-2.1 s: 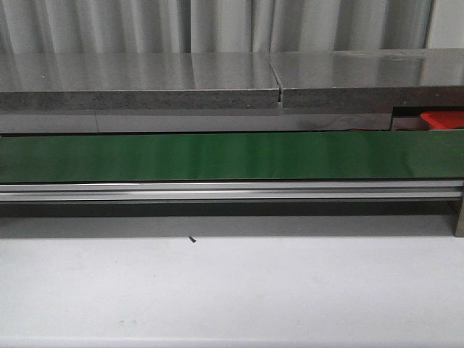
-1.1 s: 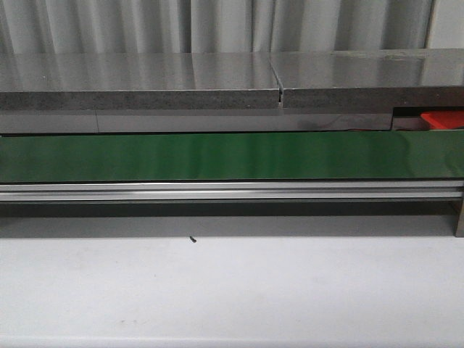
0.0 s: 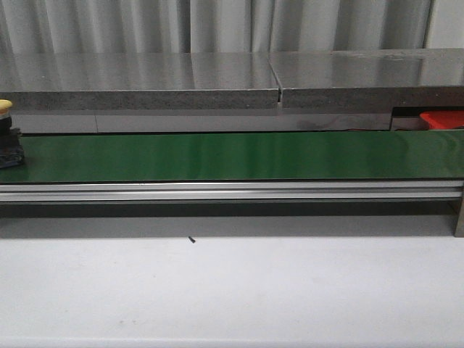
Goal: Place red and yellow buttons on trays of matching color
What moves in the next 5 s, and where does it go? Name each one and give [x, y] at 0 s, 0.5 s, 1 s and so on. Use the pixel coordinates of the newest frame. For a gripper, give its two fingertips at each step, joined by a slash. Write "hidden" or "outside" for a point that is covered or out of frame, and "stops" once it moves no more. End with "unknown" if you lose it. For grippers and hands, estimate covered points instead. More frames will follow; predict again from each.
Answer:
yellow push button: [6, 135] [25, 134] [45, 134] [67, 134] [89, 133] [107, 133] [129, 133] [150, 133] [171, 133] [193, 133] [213, 132]

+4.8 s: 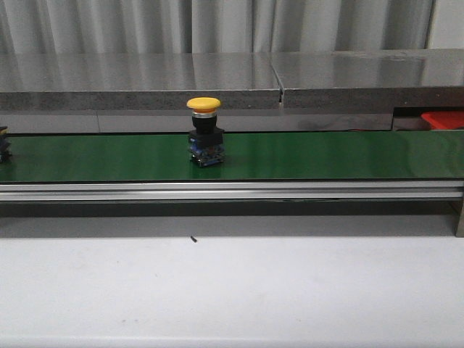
yellow push button: [206, 133] [224, 132] [246, 132] [267, 132] [287, 131] [309, 131] [330, 130] [397, 84] hidden hidden hidden
yellow push button: [2, 141] [8, 131] [25, 131] [43, 130] [63, 130] [84, 130] [104, 129] [123, 129] [143, 129] [163, 129] [182, 129]
robot's right gripper: outside outside outside outside [335, 98]/[373, 96] [312, 119]/[347, 116] [317, 114]/[343, 111] [349, 81]/[371, 80] outside outside outside

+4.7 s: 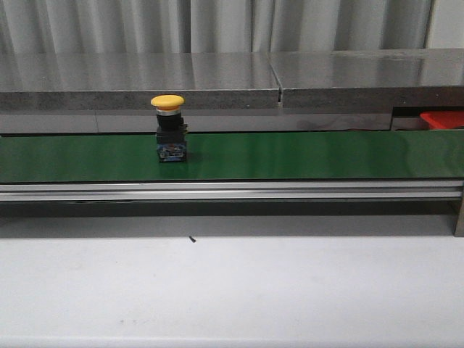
yellow push button: [170, 129] [189, 129] [208, 129] [228, 128] [249, 128] [269, 128] [287, 128] [419, 42] hidden hidden hidden
robot's right gripper: outside outside outside outside [301, 72]/[333, 70] [263, 106]/[297, 103] [271, 125]/[294, 122] [379, 31]/[406, 31] outside outside outside

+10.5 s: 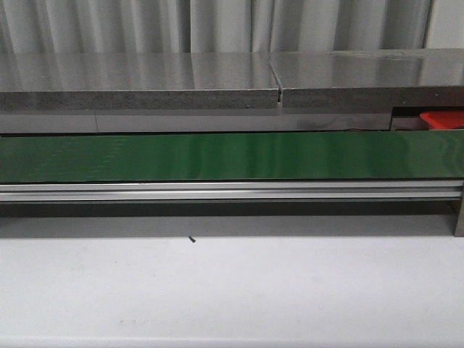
red push button: hidden hidden hidden hidden hidden hidden hidden hidden hidden [3, 138] [10, 131]

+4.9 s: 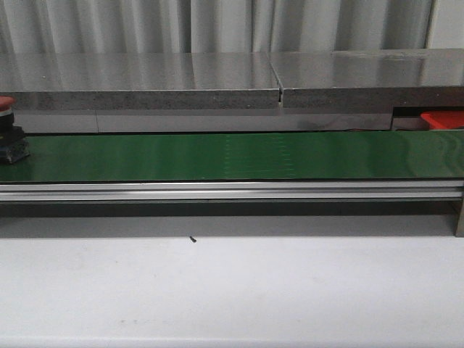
red push button: [8, 131] [21, 130] [40, 130] [59, 129] [79, 129] [101, 129] [120, 128] [137, 128] [157, 128] [174, 128] [194, 128]

